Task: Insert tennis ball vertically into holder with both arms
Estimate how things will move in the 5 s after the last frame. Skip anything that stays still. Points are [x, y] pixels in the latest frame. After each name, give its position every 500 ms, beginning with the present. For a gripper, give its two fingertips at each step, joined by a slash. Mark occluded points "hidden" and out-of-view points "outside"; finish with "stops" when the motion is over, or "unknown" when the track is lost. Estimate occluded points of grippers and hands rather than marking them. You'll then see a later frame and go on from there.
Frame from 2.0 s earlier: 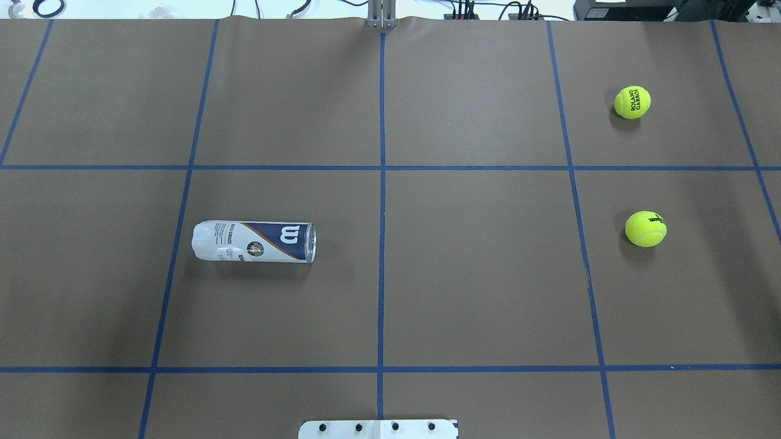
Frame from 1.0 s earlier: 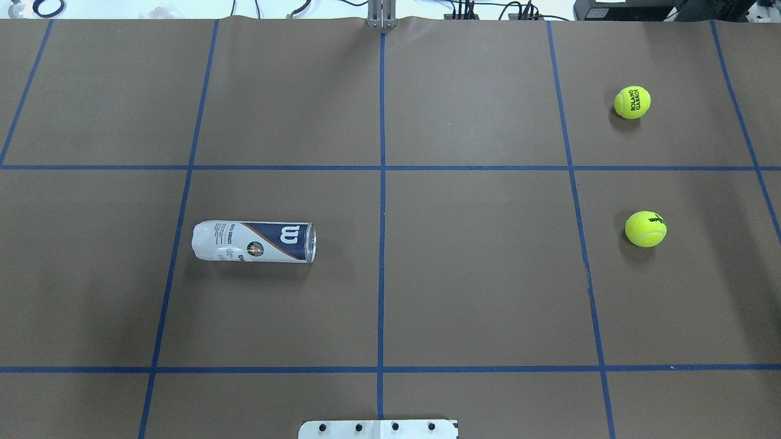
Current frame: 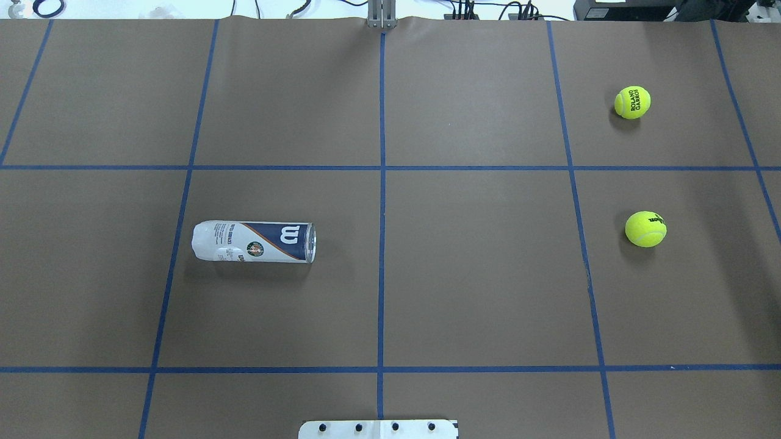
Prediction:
robot's left gripper: outside [73, 30]/[102, 68] [215, 67]/[235, 107] [281, 151]/[286, 196] [286, 171]/[283, 218] [299, 203]/[295, 250] [304, 217]/[299, 263] [306, 220]/[301, 265] [310, 224]/[305, 268] stops

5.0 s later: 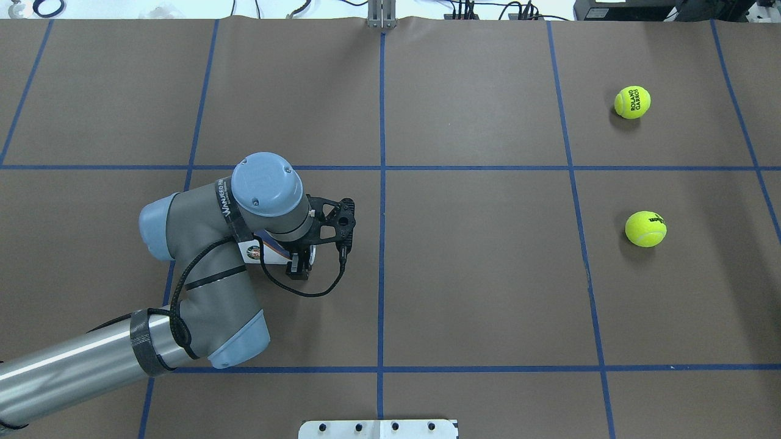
white and blue tennis ball can: [254, 243] [270, 235] [328, 222] [386, 206] [412, 175] [419, 153] [399, 157] [387, 166] stops
robot's left gripper: [308, 230]/[304, 268] [321, 224]/[317, 261] [375, 192]/[376, 235] [435, 163]/[447, 210] [454, 113]/[474, 161] [435, 88]/[460, 130] [405, 102]/[428, 138] [390, 114]/[412, 151] stops
robot's right gripper: outside outside outside outside outside outside outside outside [734, 164]/outside [653, 197]/[700, 199] [634, 220]/[680, 221]

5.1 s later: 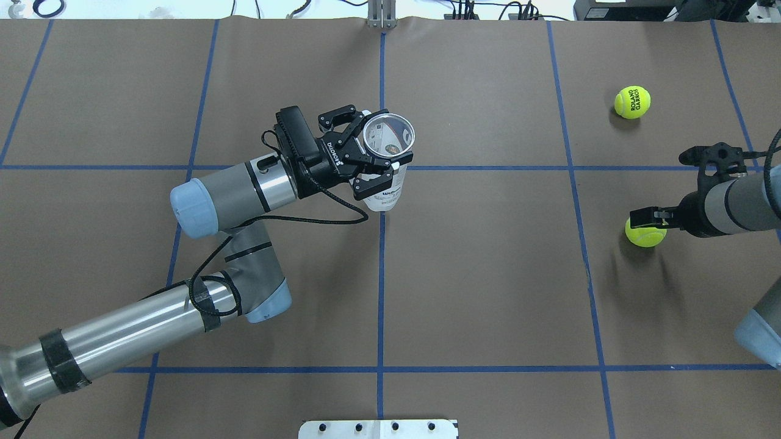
white and blue tennis ball can: [384, 168] [385, 171] [386, 174] [387, 176] [389, 184] [388, 191] stops
yellow Wilson tennis ball: [646, 229] [638, 225] [631, 221] [623, 216] [597, 184] [556, 145] [501, 122] [439, 125] [402, 153] [390, 206] [389, 211]
robot's left gripper: [389, 116]/[410, 153] [388, 116]/[410, 154] [389, 118]/[410, 156] [388, 124]/[409, 162] [391, 135]/[412, 173] [390, 143]/[409, 181] stops
robot's right gripper: [632, 223]/[678, 224] [628, 232]/[674, 232] [628, 235]/[663, 235] [610, 227]/[640, 226] [580, 194]/[610, 195] [536, 150]/[569, 155] [481, 122]/[517, 133] [409, 120]/[450, 137] [372, 136]/[422, 153] [362, 138]/[416, 155] [387, 124]/[445, 138]

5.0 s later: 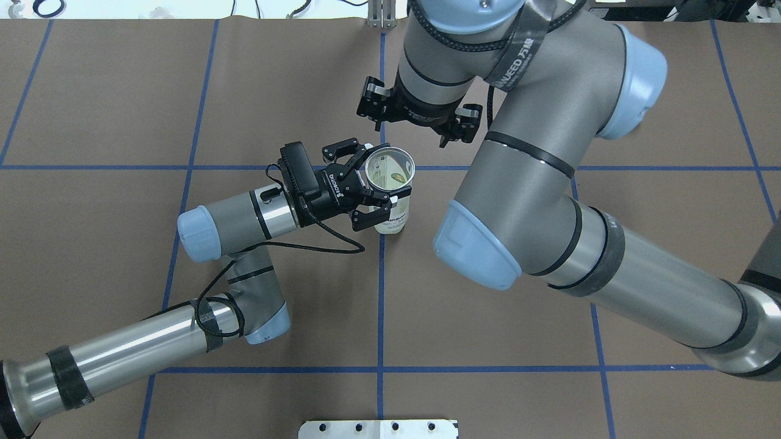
yellow Roland Garros tennis ball: hidden hidden [632, 102] [632, 102] [632, 102] [632, 102] [631, 102] [618, 88] [600, 69] [564, 67] [469, 89]
robot's right gripper: [384, 126]/[442, 140] [484, 89]/[542, 91] [578, 76]/[626, 70] [617, 96]/[657, 89] [622, 108]/[661, 101] [617, 108]/[656, 100] [611, 112]/[650, 104] [611, 102]/[639, 97] [582, 75]/[612, 76] [543, 69]/[578, 78] [442, 88]/[479, 106]

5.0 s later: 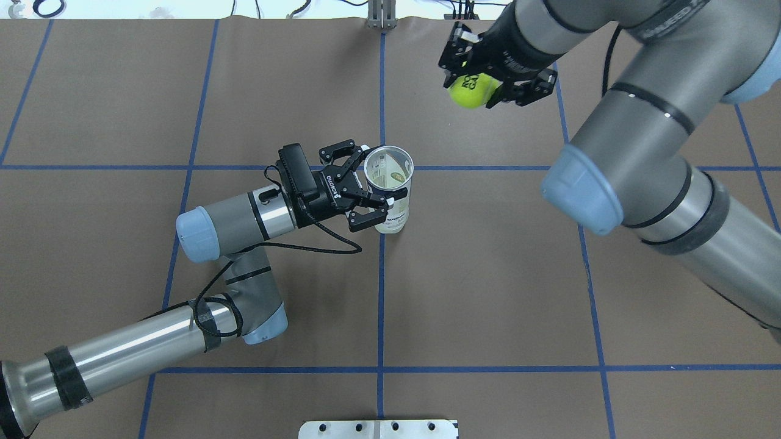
yellow Roland Garros tennis ball: [472, 87] [404, 137] [390, 160] [390, 172] [390, 191] stops
robot's left gripper: [386, 150]/[405, 189] [386, 150]/[406, 190] [387, 150]/[406, 189] [387, 150]/[406, 189] [387, 150]/[407, 189] [389, 145]/[410, 186] [388, 122]/[411, 168] [326, 88]/[352, 131] [222, 55]/[250, 93] [90, 32]/[121, 66] outside
robot's right gripper: [447, 86]/[484, 103] [378, 135]/[417, 152] [367, 159]/[406, 174] [358, 156]/[414, 176] [369, 139]/[427, 157] [471, 75]/[529, 86] [627, 51]/[683, 48] [747, 55]/outside outside outside outside

